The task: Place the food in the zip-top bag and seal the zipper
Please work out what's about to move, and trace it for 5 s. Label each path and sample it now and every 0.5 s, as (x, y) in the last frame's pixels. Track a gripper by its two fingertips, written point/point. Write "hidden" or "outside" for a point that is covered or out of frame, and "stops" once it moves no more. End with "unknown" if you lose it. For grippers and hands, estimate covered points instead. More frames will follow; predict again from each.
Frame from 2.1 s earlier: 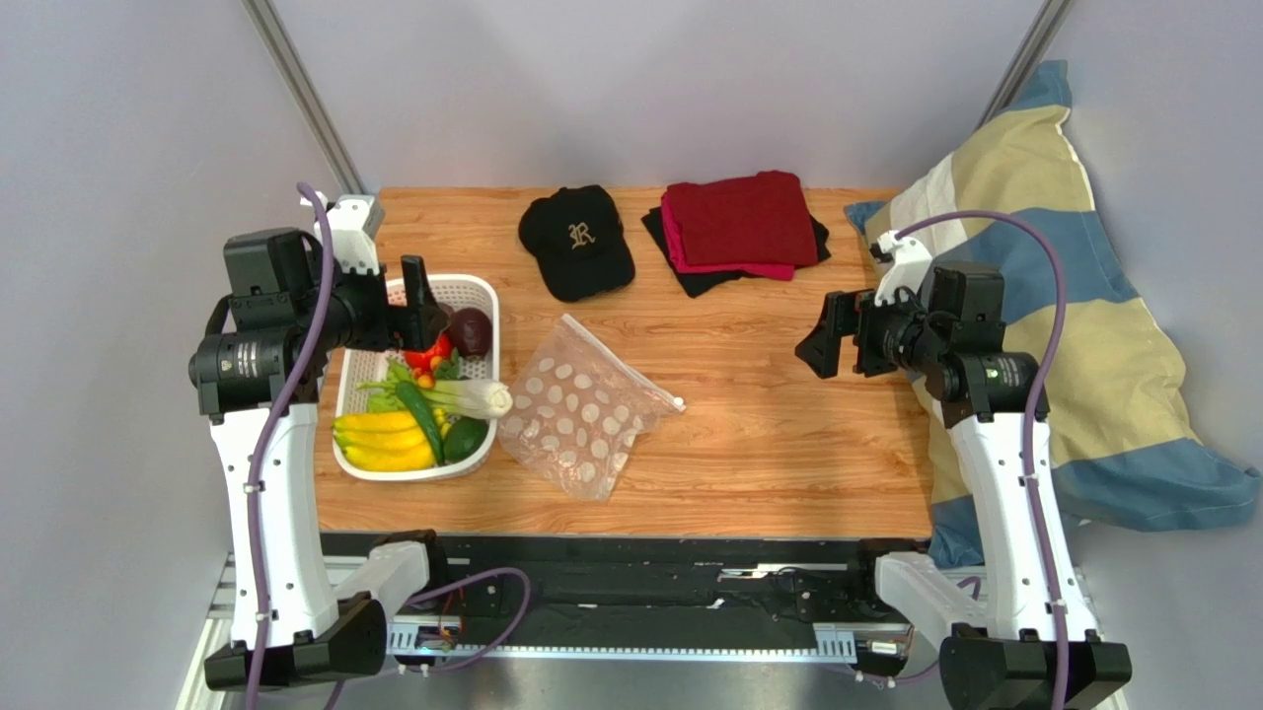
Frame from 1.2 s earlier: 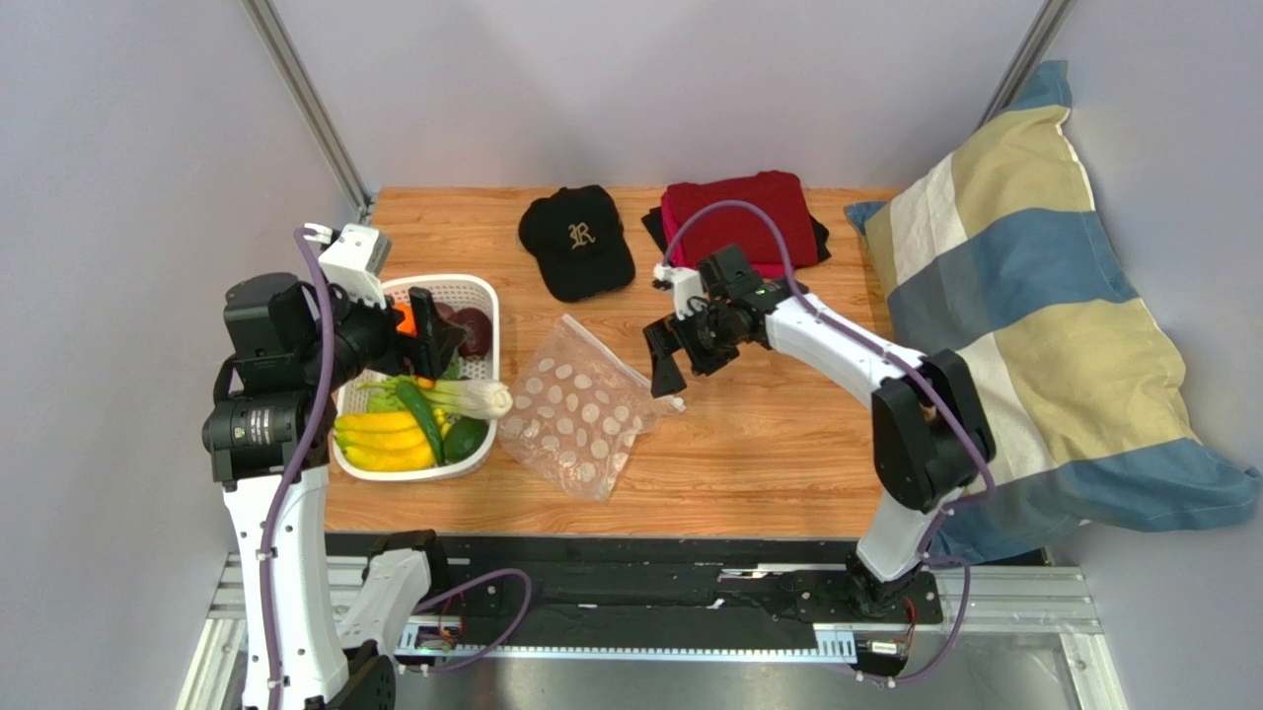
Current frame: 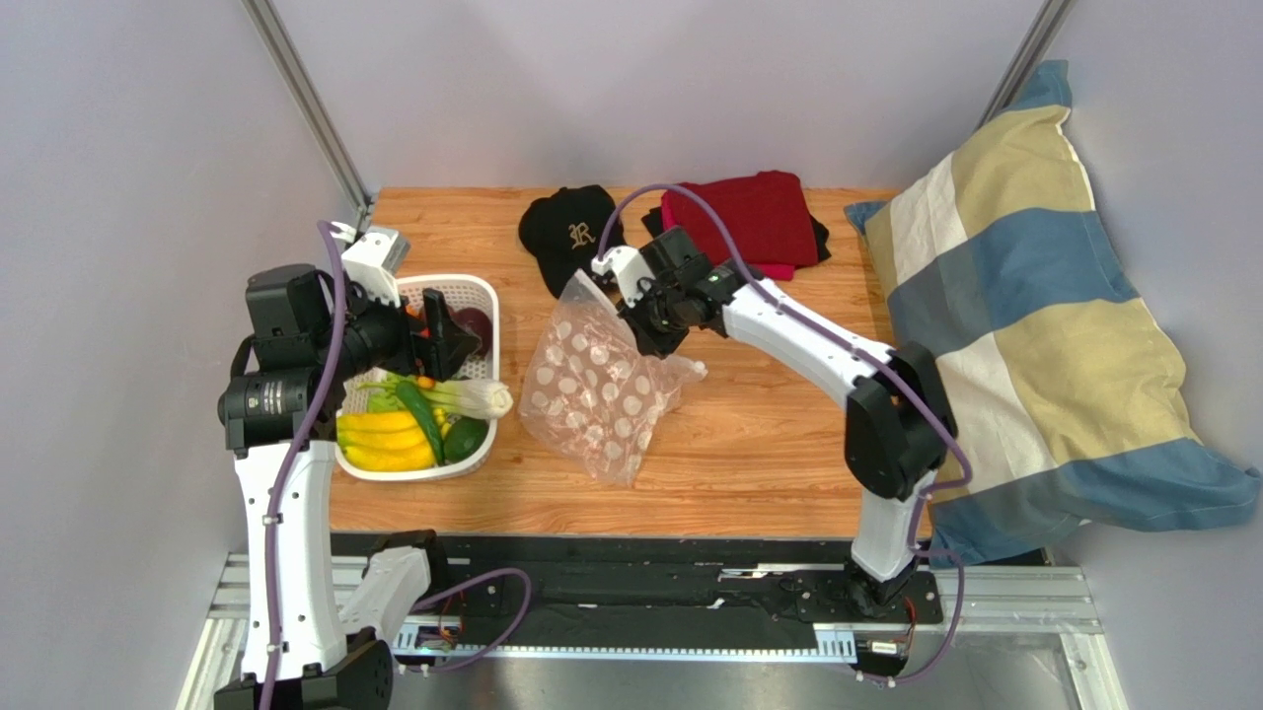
clear zip-top bag with white dots: (602, 383) (645, 377) (620, 369) (620, 359) (625, 362) (634, 374) (635, 397) (635, 381) (641, 343) (665, 343) (666, 346)
robot's left gripper: (425, 324)/(477, 338) (445, 272)/(488, 291) (552, 308)/(572, 325) (613, 348)/(621, 356) (614, 350)/(622, 356) (609, 351)/(625, 364) (625, 359)/(638, 372) (628, 352)/(628, 352) (663, 314)/(663, 314) (671, 321)/(671, 321) (674, 323)/(674, 323)
robot's right gripper: (642, 351)/(642, 351) (682, 341)/(682, 341) (649, 338)/(649, 338) (640, 343)/(640, 343) (639, 340)/(639, 340) (644, 357)/(644, 357) (644, 365)/(644, 365) (678, 369)/(685, 315) (686, 318)/(725, 290) (676, 307)/(705, 313) (687, 306)/(702, 311)

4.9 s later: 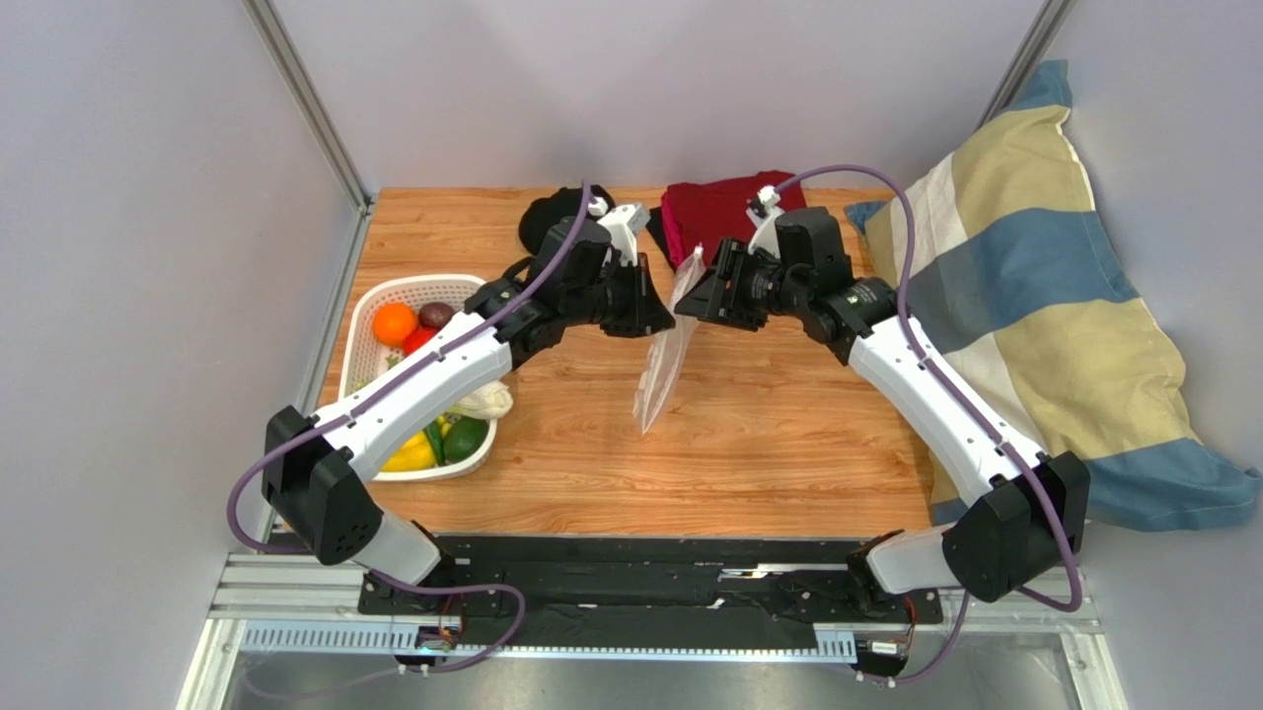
clear zip-top bag with white dots: (667, 343) (663, 359) (687, 346) (744, 374) (740, 394) (731, 398) (730, 398) (726, 396) (719, 388) (693, 372) (680, 351)
celery stalk: (442, 396) (442, 396) (442, 396) (442, 396) (442, 396) (442, 396) (442, 396) (442, 396) (442, 395) (439, 387) (433, 372)
robot's left gripper: (674, 322)/(674, 322) (677, 328)/(677, 328) (659, 327)/(659, 327) (629, 349)/(654, 371) (513, 368)/(535, 416) (492, 382)/(498, 437) (497, 351)/(497, 406) (481, 344)/(484, 401) (497, 361)/(499, 410) (500, 373)/(502, 388) (487, 335)/(493, 359)
robot's right gripper: (679, 307)/(698, 313) (701, 318)/(716, 322) (739, 316)/(739, 316) (741, 328)/(741, 328) (735, 347)/(735, 347) (712, 344)/(712, 344) (709, 344)/(709, 344) (706, 341)/(706, 341) (701, 338)/(701, 338) (686, 315)/(686, 315) (679, 301)/(679, 301)

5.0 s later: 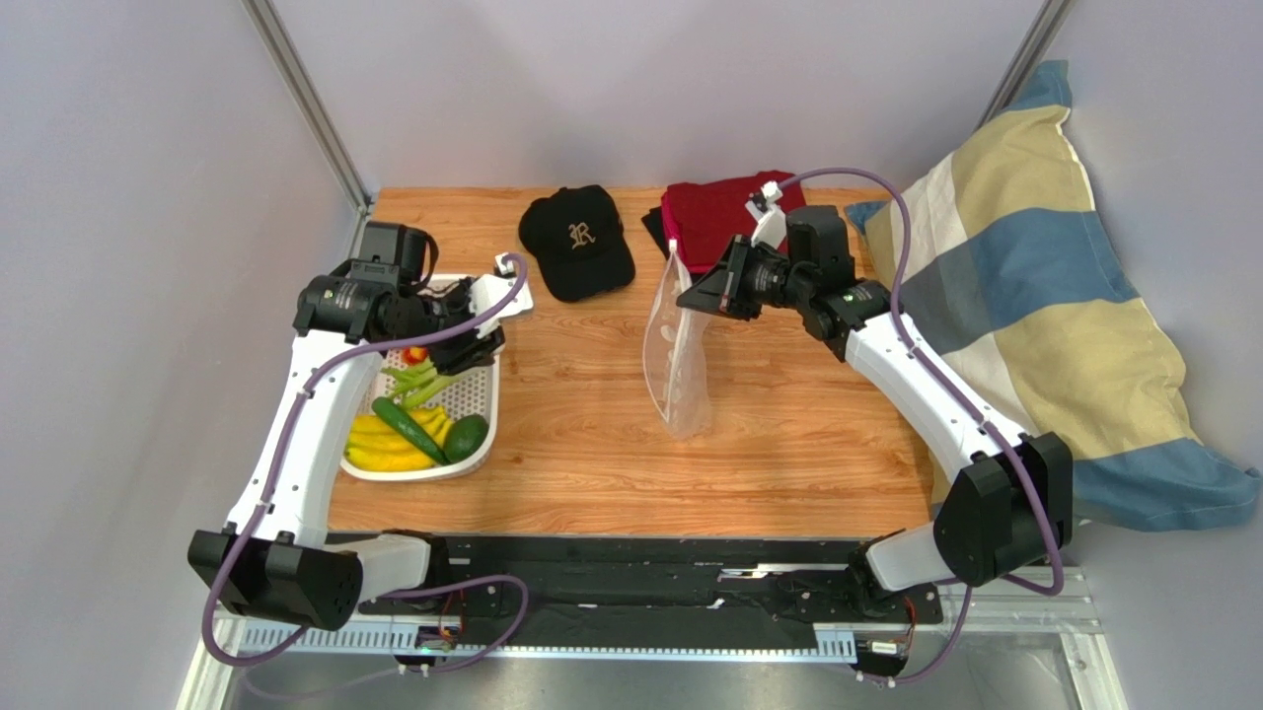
clear zip-top bag with white dots: (679, 349) (673, 343) (673, 343) (671, 340) (654, 341) (639, 363) (637, 375) (642, 379) (644, 376) (639, 379) (636, 368)
celery stalk: (432, 371) (426, 357) (407, 357) (421, 309) (485, 251) (573, 236) (600, 262) (615, 304) (612, 328) (598, 334) (609, 347)
robot's left gripper: (486, 337)/(493, 361) (460, 298)/(479, 317) (390, 278)/(415, 276) (388, 253)/(414, 254) (450, 171)/(469, 181) (556, 161)/(564, 181) (580, 187)/(588, 210) (619, 247)/(619, 273) (610, 272)/(610, 299) (587, 268)/(590, 296) (630, 286)/(631, 315)
robot's right gripper: (679, 300)/(679, 300) (675, 298)/(675, 298) (675, 299)/(675, 299) (675, 299)/(675, 299) (653, 294)/(653, 294) (646, 313)/(646, 313) (643, 316)/(643, 316) (631, 328)/(631, 328) (630, 328)/(630, 328) (632, 333)/(632, 333) (619, 319)/(619, 319)

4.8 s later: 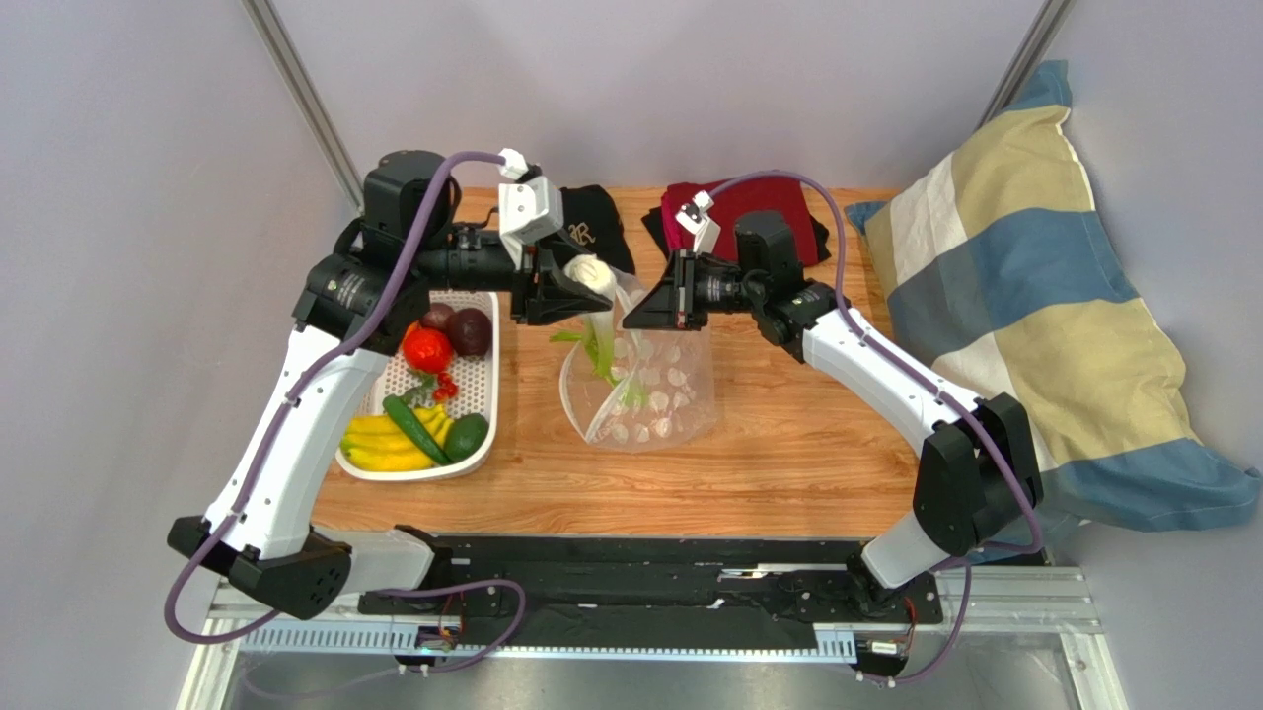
clear zip-top bag with white dots: (639, 375) (630, 357) (619, 349) (616, 343) (642, 348) (644, 378) (634, 439) (622, 482) stops
celery stalk: (602, 337) (619, 363) (599, 324) (589, 299) (619, 335) (623, 375) (608, 434) (597, 469) stops
robot's left gripper: (610, 274)/(613, 302) (632, 322)/(629, 351) (599, 304)/(606, 325) (556, 216)/(574, 225) (578, 253)/(594, 250) (604, 285)/(620, 282) (628, 357)/(643, 366) (642, 393)/(655, 406) stops
robot's right gripper: (623, 322)/(623, 322) (614, 312)/(614, 312) (611, 304)/(611, 304) (612, 280)/(612, 280) (614, 262)/(614, 262) (622, 277)/(622, 277) (643, 349)/(644, 349) (670, 340)/(687, 346) (681, 400)/(707, 411) (673, 408)/(694, 418) (679, 407)/(679, 407)

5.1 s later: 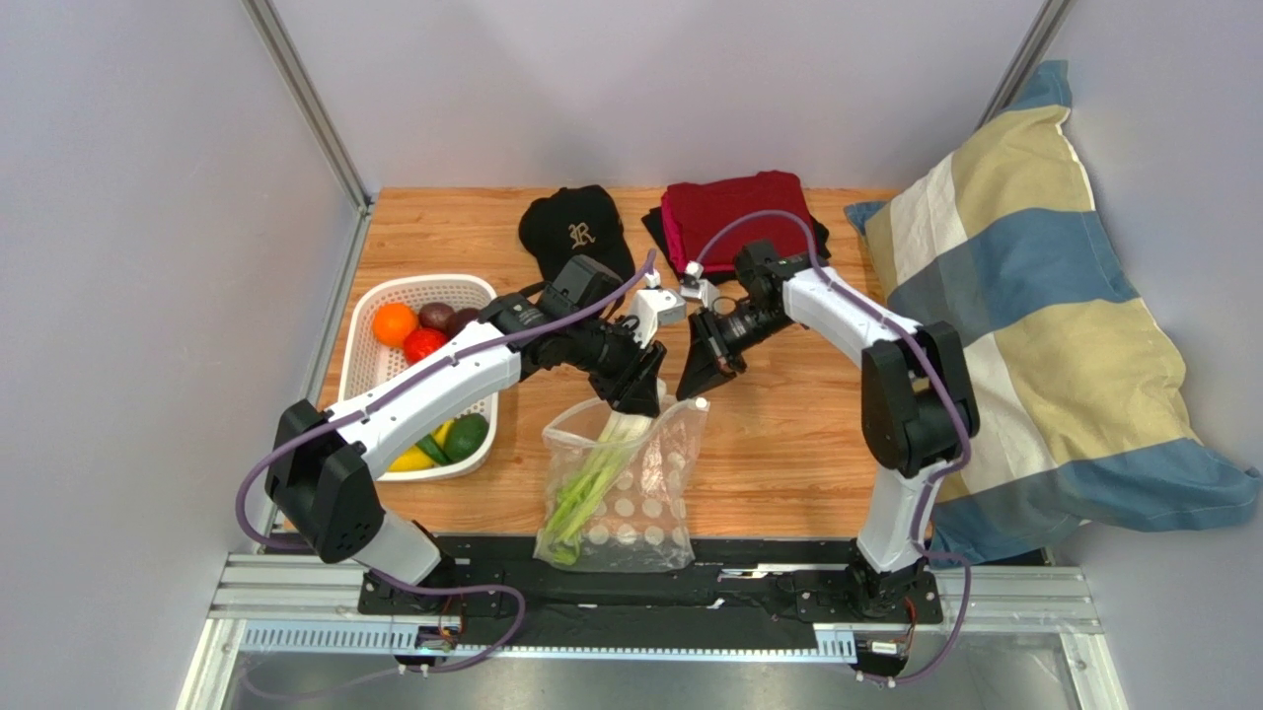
clear zip-top bag with white dots: (620, 485) (631, 474) (636, 473) (644, 482) (644, 488) (608, 455) (633, 436) (604, 492) (646, 441) (667, 505) (679, 510)
celery stalk: (596, 473) (600, 472) (614, 473) (618, 470) (616, 472) (586, 432) (614, 424) (580, 493) (612, 438) (626, 501) (636, 507)
robot's left gripper: (648, 399)/(659, 414) (649, 404)/(657, 421) (631, 410)/(636, 460) (589, 420)/(589, 481) (582, 427)/(581, 480) (578, 417)/(578, 417) (576, 452)/(576, 452) (582, 425)/(582, 425) (615, 422)/(615, 422) (631, 447)/(631, 447) (640, 444)/(640, 444)
robot's right gripper: (678, 396)/(678, 396) (669, 375)/(669, 375) (669, 375)/(669, 375) (669, 383)/(669, 383) (666, 390)/(666, 390) (672, 385)/(672, 385) (677, 354)/(677, 354) (680, 399)/(682, 387) (662, 376)/(686, 360) (645, 372)/(668, 372) (621, 379)/(639, 384)

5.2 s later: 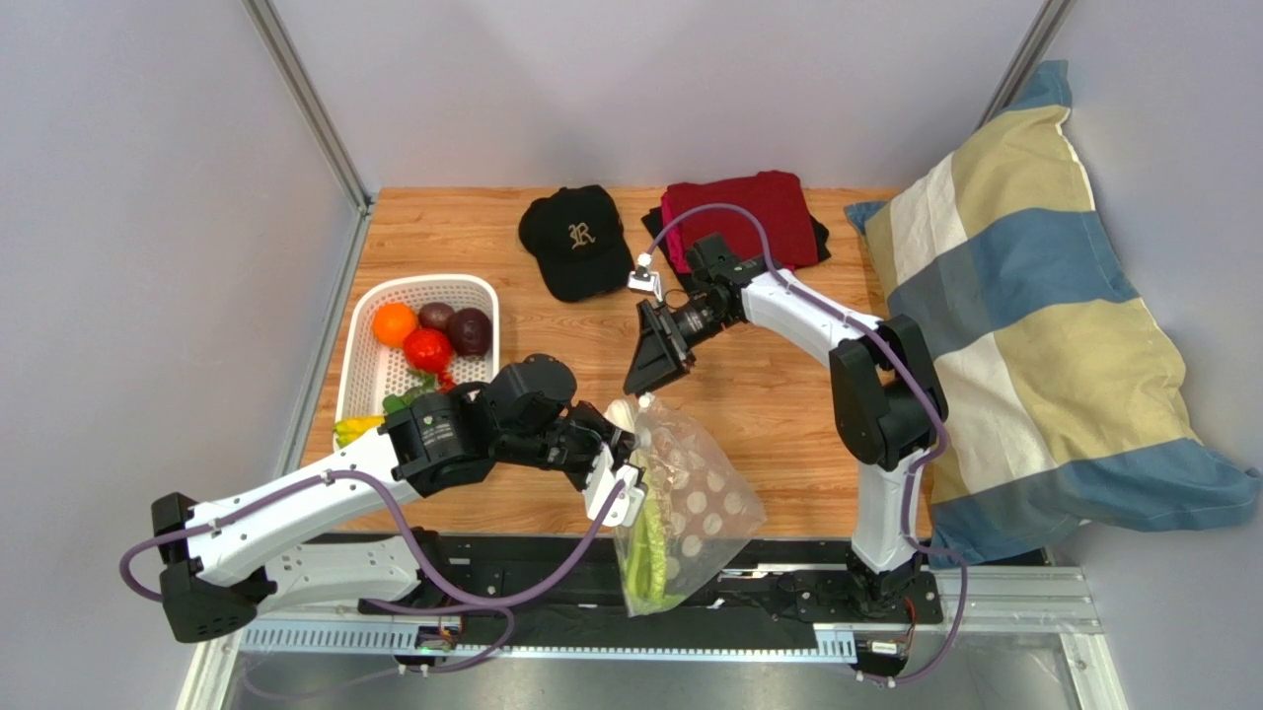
clear zip-top bag with white dots: (683, 507) (665, 509) (665, 511) (665, 508) (673, 494) (674, 490) (676, 487) (674, 464) (666, 440) (649, 426) (645, 428)
celery stalk: (639, 505) (626, 503) (626, 502) (625, 498) (634, 483) (635, 477) (635, 479) (635, 459) (635, 434) (628, 416) (628, 406)
robot's left gripper: (640, 443)/(640, 443) (638, 439)/(638, 439) (638, 438)/(638, 438) (638, 437)/(638, 437) (641, 432)/(641, 432) (643, 431)/(643, 431) (643, 430)/(643, 430) (627, 399)/(623, 426) (544, 320)/(574, 382) (565, 318)/(596, 376) (600, 338)/(620, 393)
robot's right gripper: (625, 388)/(634, 392) (637, 404)/(645, 408) (634, 400)/(648, 410) (636, 383)/(649, 396) (658, 353)/(672, 360) (647, 375)/(669, 385) (631, 395)/(633, 395) (634, 369)/(633, 365) (648, 356)/(650, 347) (641, 356)/(643, 342) (641, 368)/(640, 346)

